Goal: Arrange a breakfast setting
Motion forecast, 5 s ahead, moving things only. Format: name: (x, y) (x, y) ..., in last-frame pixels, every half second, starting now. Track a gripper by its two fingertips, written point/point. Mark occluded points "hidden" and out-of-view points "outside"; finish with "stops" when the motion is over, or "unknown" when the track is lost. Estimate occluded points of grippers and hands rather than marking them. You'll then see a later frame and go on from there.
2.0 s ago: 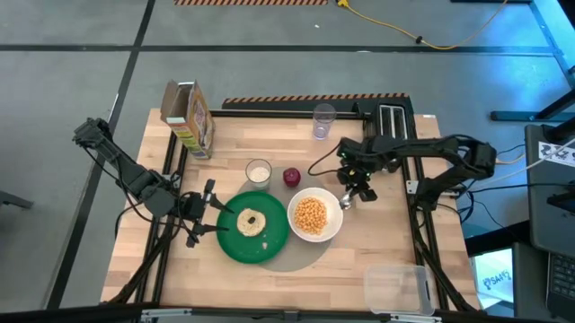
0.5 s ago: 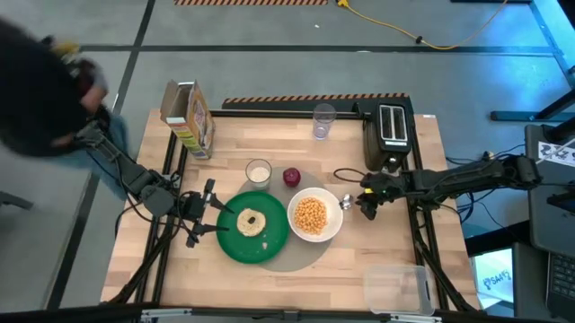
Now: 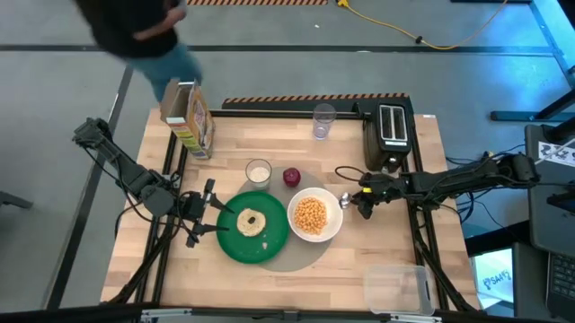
metal spoon: (334, 219) (333, 219) (333, 220) (332, 223) (335, 223) (339, 223) (345, 228) (339, 226) (335, 223) (332, 221) (330, 218)
robot's left gripper: (235, 214)/(231, 229) (235, 213)/(231, 229) (235, 213)/(231, 228) (235, 213)/(231, 228) (236, 211)/(232, 227) (236, 210)/(233, 225) (251, 206)/(250, 221) (274, 197)/(276, 210) (309, 212)/(312, 224) (328, 217)/(332, 227) (328, 216)/(332, 226)
robot's right gripper: (349, 201)/(351, 197) (345, 200)/(347, 196) (342, 198)/(343, 197) (343, 202)/(343, 202) (347, 204)/(347, 204) (356, 202)/(356, 202) (359, 207)/(359, 207) (353, 199)/(353, 199) (350, 198)/(350, 198) (347, 198)/(347, 198) (344, 196)/(344, 196)

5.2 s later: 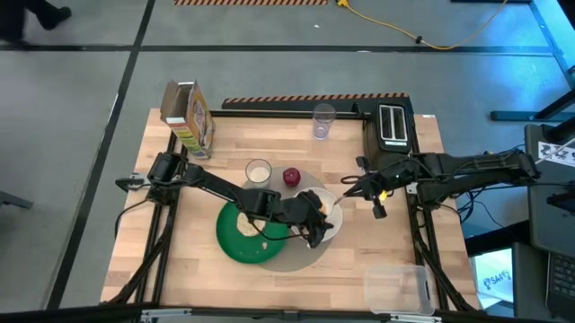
metal spoon: (330, 217) (331, 217) (326, 222) (325, 222) (326, 220) (327, 218) (328, 217) (336, 215) (352, 212) (362, 212) (353, 218)
robot's left gripper: (328, 218)/(332, 225) (330, 222)/(330, 223) (329, 233)/(330, 235) (330, 228)/(330, 230) (331, 222)/(331, 223) (331, 220)/(332, 222) (332, 219)/(332, 221) (322, 217)/(323, 229) (302, 221)/(303, 233) stops
robot's right gripper: (344, 196)/(344, 196) (346, 201)/(345, 198) (358, 203)/(353, 188) (349, 208)/(345, 191) (342, 215)/(336, 198) (338, 212)/(334, 203) (336, 208)/(336, 207) (342, 206)/(342, 206) (360, 190)/(360, 189) (362, 191)/(362, 191) (355, 193)/(355, 193)

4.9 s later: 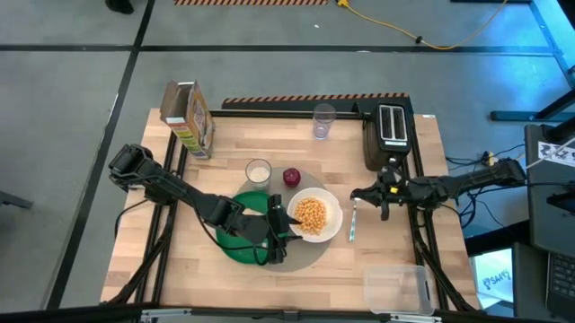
robot's right gripper: (355, 194)/(355, 194) (353, 195)/(353, 195) (352, 195)/(353, 194) (350, 199)/(350, 198) (348, 198)/(348, 198) (346, 199)/(348, 197) (342, 204)/(344, 198) (361, 202)/(363, 196) (369, 229)/(368, 223) (368, 239)/(367, 234) (366, 244)/(365, 241)

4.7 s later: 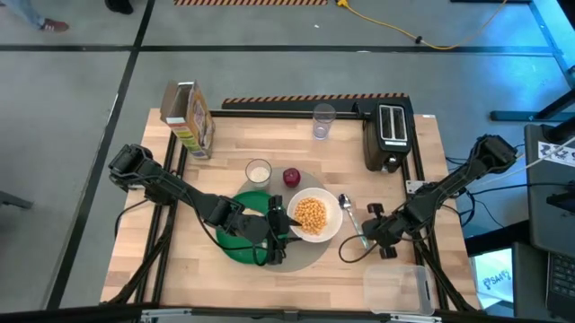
robot's left gripper: (301, 225)/(301, 237) (301, 225)/(301, 237) (301, 225)/(302, 237) (302, 225)/(302, 237) (301, 225)/(301, 237) (292, 215)/(291, 228) (273, 201)/(272, 214) (257, 195)/(256, 207) (260, 182)/(260, 186) (247, 169)/(247, 169) (227, 173)/(227, 173)
robot's right gripper: (367, 241)/(366, 237) (363, 245)/(362, 242) (356, 244)/(355, 241) (352, 242)/(351, 239) (347, 243)/(346, 240) (346, 221)/(345, 217) (356, 206)/(355, 202) (358, 199)/(357, 195) (358, 200)/(358, 200) (367, 191)/(367, 191) (374, 189)/(374, 189)

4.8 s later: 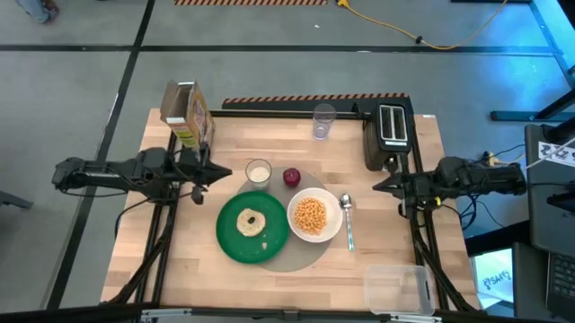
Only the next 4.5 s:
robot's right gripper: (373, 189)/(373, 189) (373, 191)/(373, 191) (366, 192)/(366, 192) (361, 194)/(361, 194) stops

